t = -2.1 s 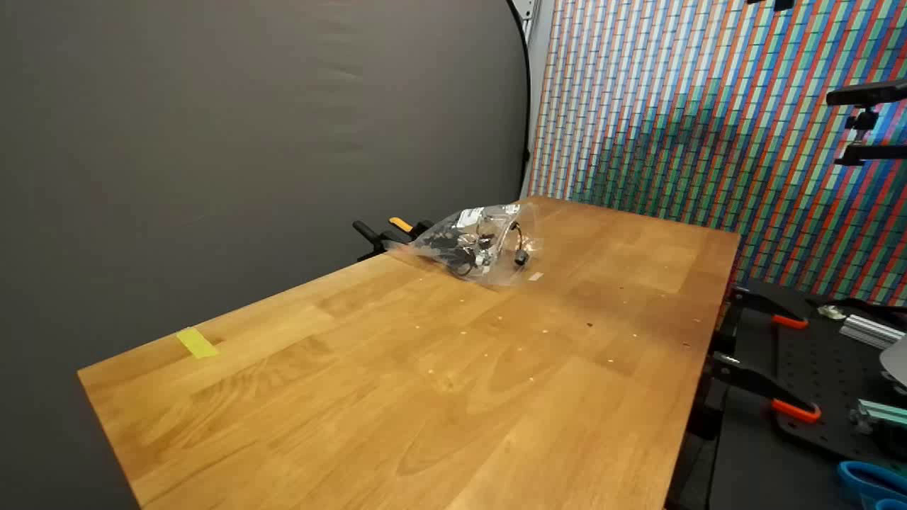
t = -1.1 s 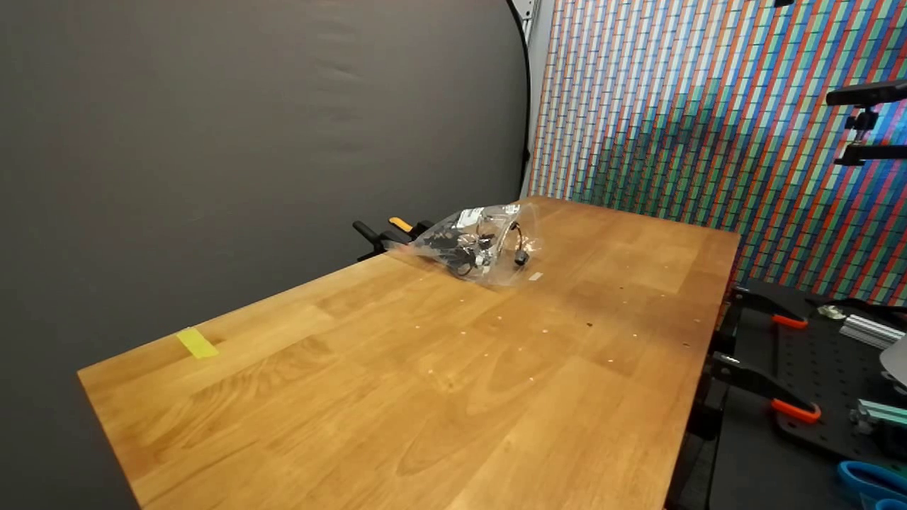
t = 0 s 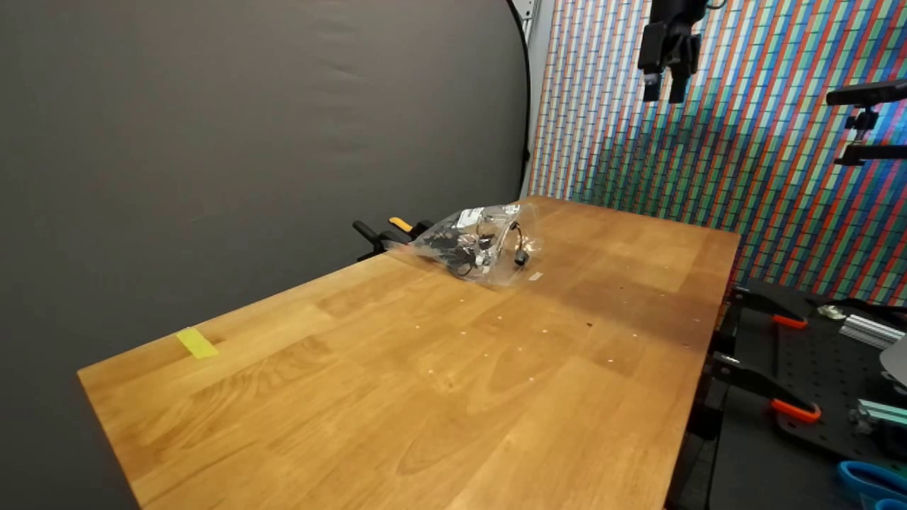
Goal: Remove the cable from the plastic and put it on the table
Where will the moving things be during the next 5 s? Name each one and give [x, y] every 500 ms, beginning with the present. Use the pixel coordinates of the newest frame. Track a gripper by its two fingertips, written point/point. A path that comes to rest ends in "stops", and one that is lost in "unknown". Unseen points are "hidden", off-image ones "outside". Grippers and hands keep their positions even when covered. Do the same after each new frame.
gripper: [675, 103]/[653, 102] [630, 162]/[609, 164] [598, 207]/[577, 212] [566, 225]/[548, 236] [555, 238]/[535, 250] [533, 227]/[509, 237] [513, 232]/[485, 241] [531, 241]/[503, 251] [536, 243]/[508, 252] [526, 231]/[495, 237] [514, 232]/[482, 236]

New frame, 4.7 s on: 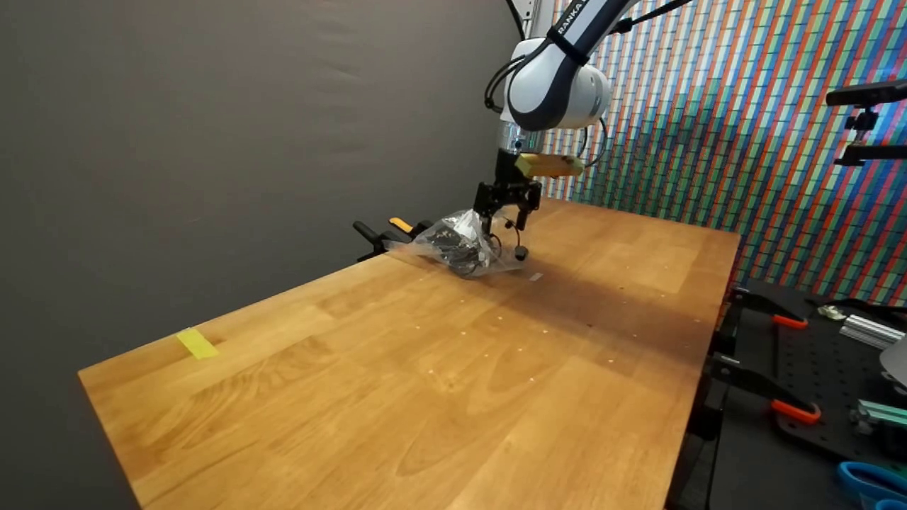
black cable bundle: [472, 248] [472, 248] [472, 247] [470, 244] [465, 242] [465, 242] [490, 227] [537, 204] [555, 162] [556, 130] [499, 147]
gripper: [518, 229]/[486, 234] [513, 237]/[482, 241] [513, 251]/[482, 255] [496, 238]/[479, 239] [480, 233]/[474, 233] [483, 236]/[476, 235] [516, 209]/[510, 208] [556, 165]/[549, 164] [595, 117]/[588, 116] [573, 75]/[568, 72] [506, 97]/[501, 93]

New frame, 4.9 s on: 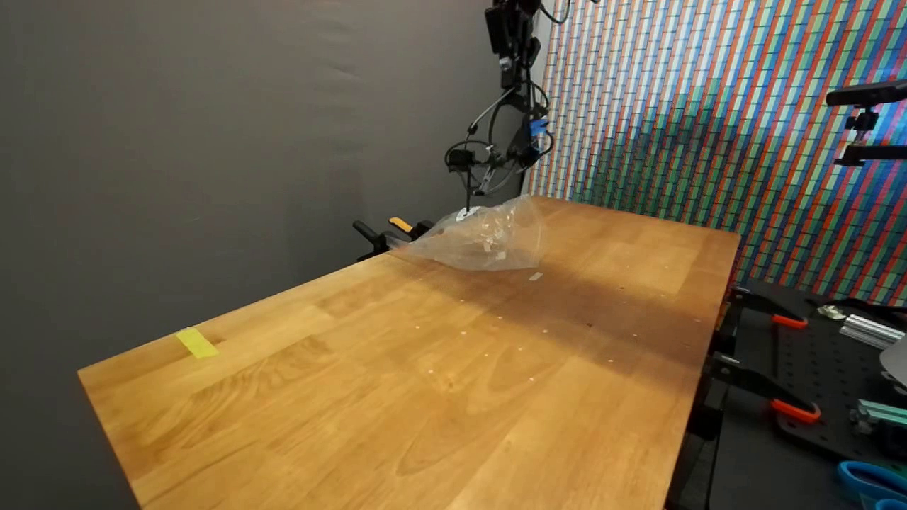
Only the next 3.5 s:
black cable bundle: [502, 143] [484, 171] [466, 199] [489, 232] [519, 266] [550, 285] stops
gripper: [516, 92]/[511, 88] [466, 120]/[460, 116] [469, 137]/[464, 134] [490, 180]/[485, 180] [535, 218]/[529, 221] [603, 223]/[589, 235] [653, 164]/[620, 196] [646, 116]/[608, 144]

